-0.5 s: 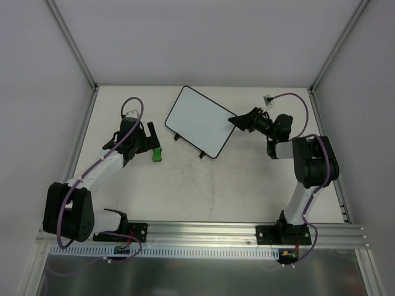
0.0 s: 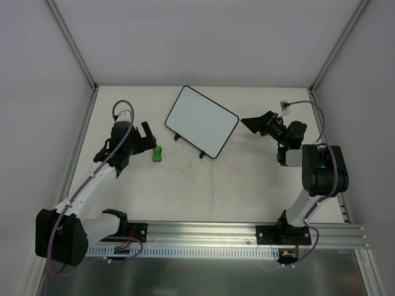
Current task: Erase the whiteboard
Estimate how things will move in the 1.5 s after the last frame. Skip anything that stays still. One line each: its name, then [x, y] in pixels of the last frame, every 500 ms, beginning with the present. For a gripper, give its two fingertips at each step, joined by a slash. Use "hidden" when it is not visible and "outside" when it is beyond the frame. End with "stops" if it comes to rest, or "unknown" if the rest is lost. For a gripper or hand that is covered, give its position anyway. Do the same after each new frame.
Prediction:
left gripper: [144, 122]/[136, 128] [136, 126]/[128, 133] [136, 138]/[128, 145] [134, 148]/[127, 155]
right gripper: [241, 120]/[244, 119] [258, 122]/[272, 120] [265, 149]/[286, 147] [263, 163]/[282, 160]

